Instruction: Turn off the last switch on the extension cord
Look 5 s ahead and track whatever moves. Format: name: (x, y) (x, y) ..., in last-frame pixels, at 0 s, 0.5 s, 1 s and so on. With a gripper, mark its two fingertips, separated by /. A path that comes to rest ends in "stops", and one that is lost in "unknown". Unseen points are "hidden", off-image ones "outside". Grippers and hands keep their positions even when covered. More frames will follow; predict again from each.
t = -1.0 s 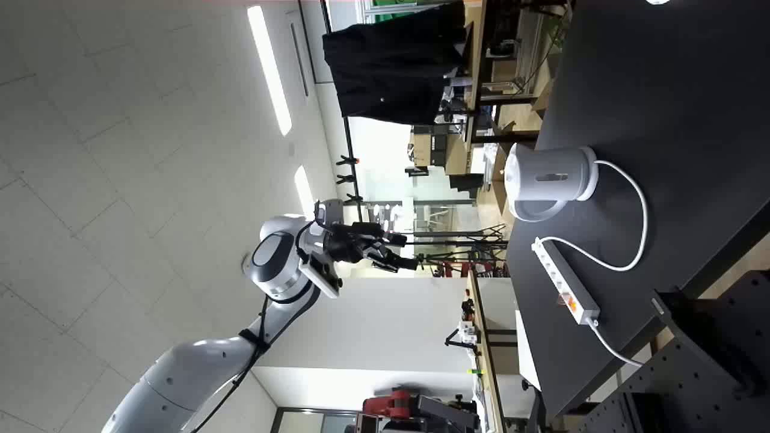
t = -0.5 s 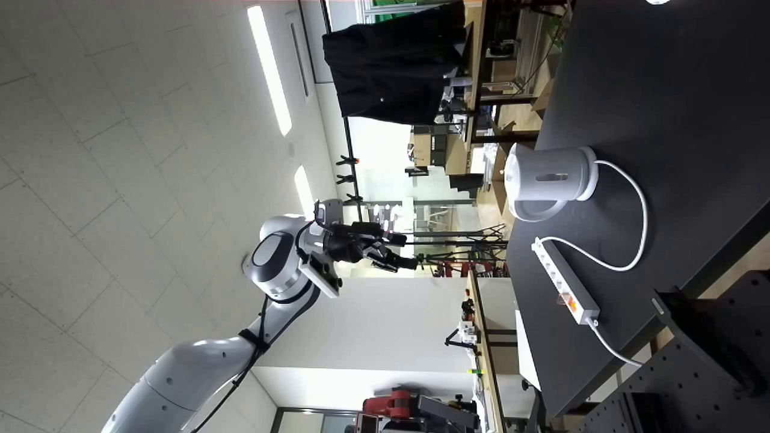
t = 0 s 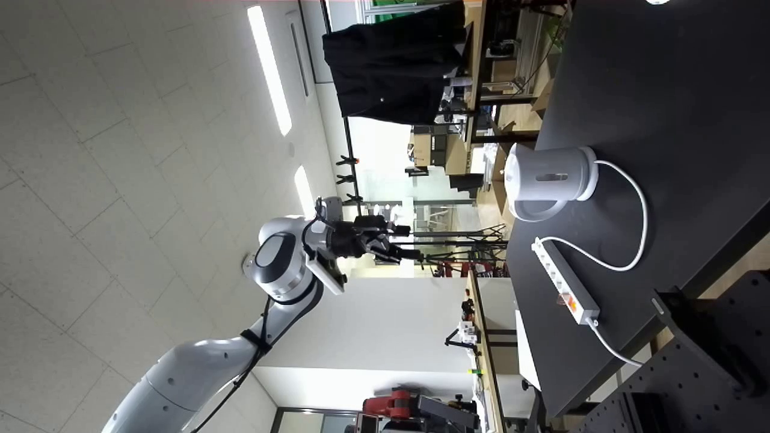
gripper: (410, 231)/(419, 254) (436, 226)/(439, 253) (455, 243)/(456, 275) (456, 243)/(456, 275) (479, 258)/(474, 285) (506, 280)/(501, 292) (519, 286)/(517, 291) (520, 290)/(520, 291) (541, 299)/(541, 299) (561, 307)/(560, 307) (569, 308)/(569, 308)

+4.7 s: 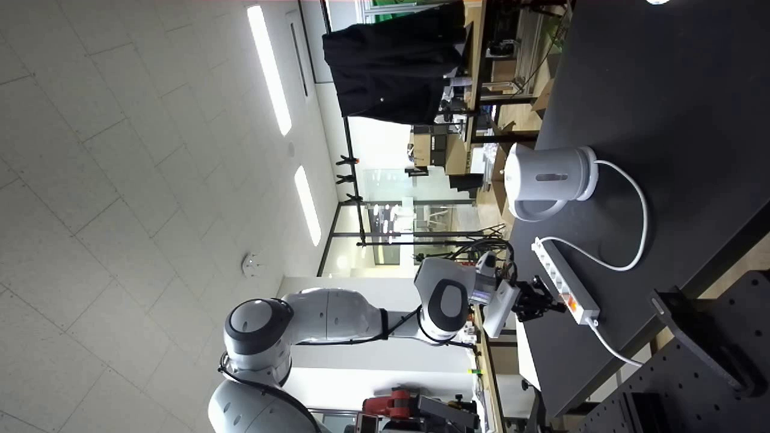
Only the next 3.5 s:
gripper: (565, 308)/(565, 308) (571, 308)/(571, 308) (574, 304)/(574, 304) (574, 303)/(573, 303) (573, 304)/(573, 304) (573, 307)/(573, 307) (573, 311)/(573, 312) (540, 308)/(540, 311)

